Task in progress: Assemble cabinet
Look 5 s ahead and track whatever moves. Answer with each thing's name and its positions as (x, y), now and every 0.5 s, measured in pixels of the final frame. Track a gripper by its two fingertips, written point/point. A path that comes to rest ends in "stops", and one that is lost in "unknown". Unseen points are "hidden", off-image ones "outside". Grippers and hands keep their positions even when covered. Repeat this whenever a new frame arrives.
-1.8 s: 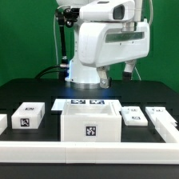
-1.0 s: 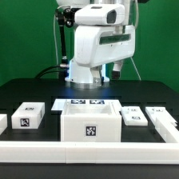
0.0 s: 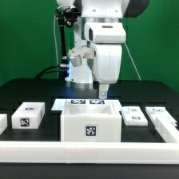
white cabinet body: (91, 122) (91, 122) (91, 122) (91, 122) (91, 122) (96, 124) (120, 128) (137, 130) (140, 130) stops
gripper: (102, 97)/(96, 89) (100, 106)/(97, 97) (101, 115)/(99, 104) (99, 111)/(99, 109) (99, 110)/(99, 110) (102, 112)/(102, 111) (125, 117)/(124, 116) (145, 120)/(145, 119) (145, 120)/(144, 119) (147, 125)/(141, 114) (146, 126)/(140, 114)

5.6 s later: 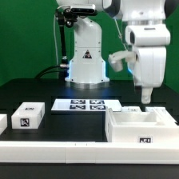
white cabinet door: (161, 116) (161, 116) (161, 116) (161, 116) (161, 116) (162, 116) (161, 116) (154, 108) (141, 99) (142, 99) (140, 100)
gripper: (146, 99)/(140, 92) (161, 101)/(158, 94) (159, 106)/(156, 98) (163, 111)/(159, 103) (160, 116)/(157, 108) (159, 113)/(158, 111) (159, 112)/(158, 112) (149, 101)/(149, 100) (138, 93)/(138, 92) (138, 93)/(138, 92) (138, 94)/(138, 94)

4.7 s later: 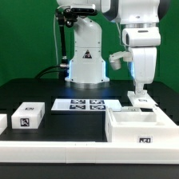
white cabinet door: (142, 100) (140, 101) (141, 103) (142, 105) (144, 108) (147, 113) (150, 116) (151, 118) stops
gripper: (139, 94)/(139, 93) (137, 95)/(137, 94) (138, 97)/(138, 96) (138, 99)/(137, 98) (143, 103)/(143, 102) (143, 105)/(142, 104) (147, 111)/(146, 110) (147, 113)/(147, 112) (149, 108)/(144, 99) (146, 101)/(143, 93) (137, 94)/(134, 88)

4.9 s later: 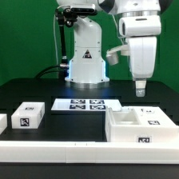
white cabinet door: (134, 116) (134, 116) (134, 116) (134, 116) (134, 116) (134, 116) (134, 115) (131, 112) (121, 103) (119, 101) (119, 100)
gripper: (140, 94)/(136, 89) (136, 95)/(134, 89) (131, 103)/(130, 96) (134, 106)/(132, 100) (134, 114)/(132, 107) (133, 114)/(132, 109) (133, 112)/(132, 111) (132, 111)/(132, 110) (118, 97)/(118, 96) stops

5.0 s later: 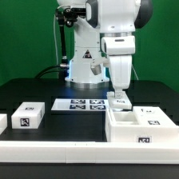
white cabinet door: (119, 100) (105, 102) (120, 98) (121, 99) (119, 99) (120, 101) (121, 103) (121, 103) (121, 103) (122, 105) (124, 108)
gripper: (117, 97)/(117, 96) (104, 100)/(103, 99) (122, 94)/(122, 93) (120, 96)/(119, 95) (117, 96)/(117, 96) (118, 99)/(118, 99) (118, 100)/(118, 99) (115, 99)/(115, 98) (118, 100)/(118, 100) (118, 100)/(118, 100) (122, 105)/(122, 104)

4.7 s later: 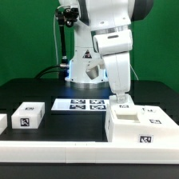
white cabinet door: (123, 105) (124, 110) (126, 115) (127, 117) stops
gripper: (121, 101)/(121, 101) (122, 105)/(121, 105) (124, 110)/(123, 109) (125, 116)/(125, 115) (125, 114)/(122, 107) (124, 107)/(120, 98) (125, 101)/(124, 94) (127, 98)/(132, 93) (117, 92)/(136, 88) (119, 92)/(144, 87) (131, 95)/(157, 90)

